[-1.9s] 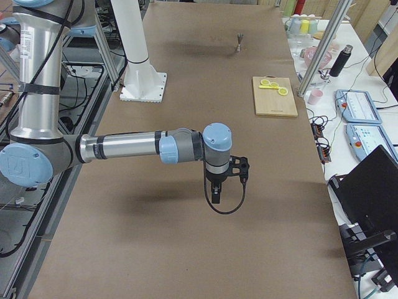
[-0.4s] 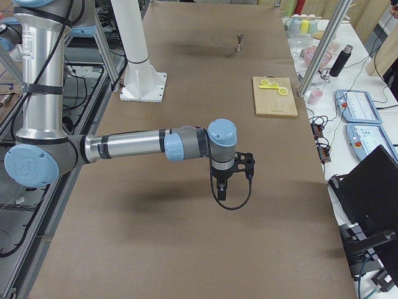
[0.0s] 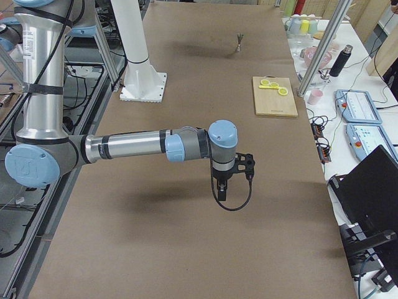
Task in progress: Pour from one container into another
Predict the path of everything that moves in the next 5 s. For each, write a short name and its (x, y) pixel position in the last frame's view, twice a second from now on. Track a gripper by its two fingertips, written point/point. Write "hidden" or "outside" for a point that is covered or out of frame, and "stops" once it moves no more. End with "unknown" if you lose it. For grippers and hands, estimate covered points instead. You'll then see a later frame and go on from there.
robot's left gripper: outside outside outside outside outside/(242, 2) (240, 4)/(243, 11) (238, 9)/(242, 15) (239, 15)/(243, 22) (240, 22)/(245, 28) (240, 28)/(244, 34) (239, 32)/(244, 38)
robot's right gripper: (222, 178)/(222, 198) (222, 177)/(224, 197) (223, 175)/(225, 195) (226, 175)/(229, 195) (220, 174)/(225, 193) (206, 175)/(213, 194) (202, 173)/(213, 189) (202, 167)/(215, 181) (202, 169)/(215, 183) (203, 167)/(216, 180) (207, 168)/(221, 181)

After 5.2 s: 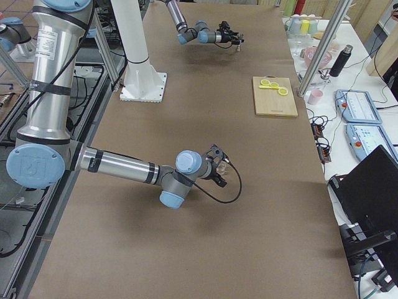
steel jigger: (239, 42) (239, 42) (239, 42) (239, 42) (239, 42) (239, 42) (239, 42) (239, 41) (239, 39) (236, 44) (231, 51)
robot's left gripper: (239, 35)/(244, 41) (239, 37)/(243, 43) (238, 38)/(243, 44) (239, 39)/(243, 45) (240, 40)/(244, 44) (241, 41)/(243, 44) (241, 42)/(242, 43) (241, 41)/(242, 43) (241, 38)/(242, 40) (239, 43)/(240, 45) (235, 54)/(235, 56)
robot's right gripper: (210, 168)/(223, 181) (213, 163)/(226, 176) (212, 161)/(225, 174) (214, 162)/(226, 174) stops

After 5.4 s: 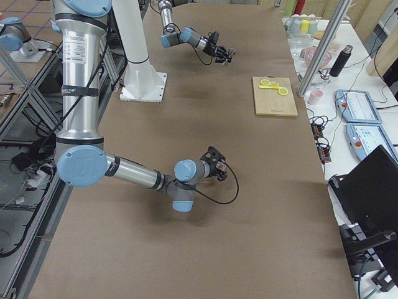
small clear glass cup: (220, 168) (220, 168) (220, 168) (222, 165) (224, 160) (228, 150) (235, 126) (231, 115) (226, 105) (222, 95) (219, 91)
steel jigger: (228, 57) (225, 62) (222, 66) (225, 70) (230, 73) (231, 75) (226, 78) hidden hidden hidden hidden
robot's left gripper: (231, 61)/(230, 63) (225, 68)/(223, 70) (224, 71)/(221, 73) (229, 77)/(226, 78) (236, 79)/(232, 80) (235, 81)/(232, 82) (229, 84)/(226, 84) (223, 89)/(220, 89) (222, 91)/(219, 91) stops
robot's right gripper: (216, 164)/(226, 173) (217, 165)/(226, 174) (217, 165)/(225, 173) (219, 165)/(225, 171) (219, 160)/(226, 166) (226, 149)/(233, 154) (232, 126)/(240, 130) (231, 110)/(238, 114) (225, 100)/(233, 104) (218, 94)/(225, 98) (215, 90)/(222, 94)

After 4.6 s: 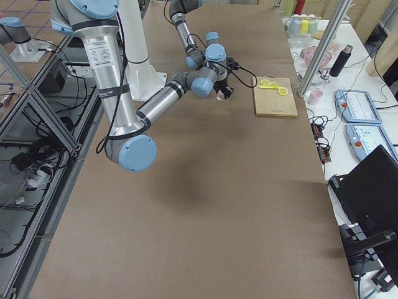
small clear glass cup: (221, 94) (219, 91) (216, 87) (214, 86) (213, 85) stops
robot's right gripper: (218, 93)/(225, 97) (215, 89)/(222, 94) (213, 87)/(220, 91) (211, 87)/(218, 90) (211, 87)/(218, 90) (212, 88)/(219, 91) (212, 86)/(219, 89) stops

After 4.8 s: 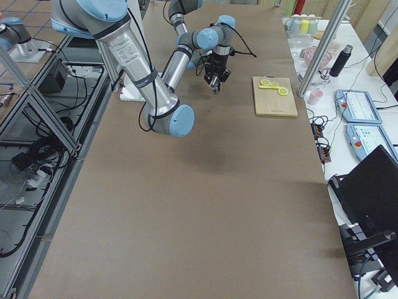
small clear glass cup: (215, 82) (214, 82) (214, 82) (213, 82) (215, 81) (216, 80) (215, 83) (217, 94) (219, 106) (221, 119) (224, 132)
robot's left gripper: (219, 92)/(215, 92) (218, 92)/(215, 93) (218, 92)/(215, 93) (218, 92)/(215, 93) (218, 92)/(214, 93) (218, 92)/(214, 93) (218, 92)/(214, 92) (217, 89)/(214, 90) (218, 84)/(215, 85) (219, 75)/(216, 76) (221, 64)/(217, 65)
robot's right gripper: (211, 85)/(218, 88) (210, 84)/(218, 87) (209, 84)/(217, 87) (209, 84)/(217, 87) (209, 83)/(217, 86) (211, 84)/(219, 86) (211, 85)/(219, 88) (214, 90)/(222, 93) (218, 100)/(225, 104) (219, 118)/(226, 122) (222, 130)/(229, 135)

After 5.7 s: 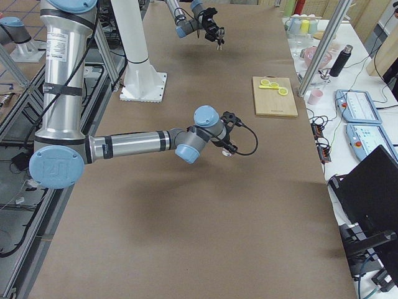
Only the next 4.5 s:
small clear glass cup: (228, 149) (226, 158) (224, 167) (223, 174) (223, 177) (224, 175) stops
steel jigger: (220, 40) (227, 34) (234, 28) (238, 26) (239, 27) (241, 26) (242, 26) (241, 28) stops
robot's left gripper: (223, 45)/(220, 46) (232, 33)/(230, 35) (238, 28)/(237, 30) (241, 29)/(241, 30) (242, 29)/(242, 30) (244, 27)/(244, 28) (244, 26)/(245, 27) (243, 29)/(245, 30) stops
robot's right gripper: (225, 147)/(233, 152) (223, 156)/(231, 161) (221, 165)/(229, 171) (219, 174)/(227, 180) (220, 178)/(227, 184) (221, 176)/(228, 182) (221, 173)/(228, 179) stops

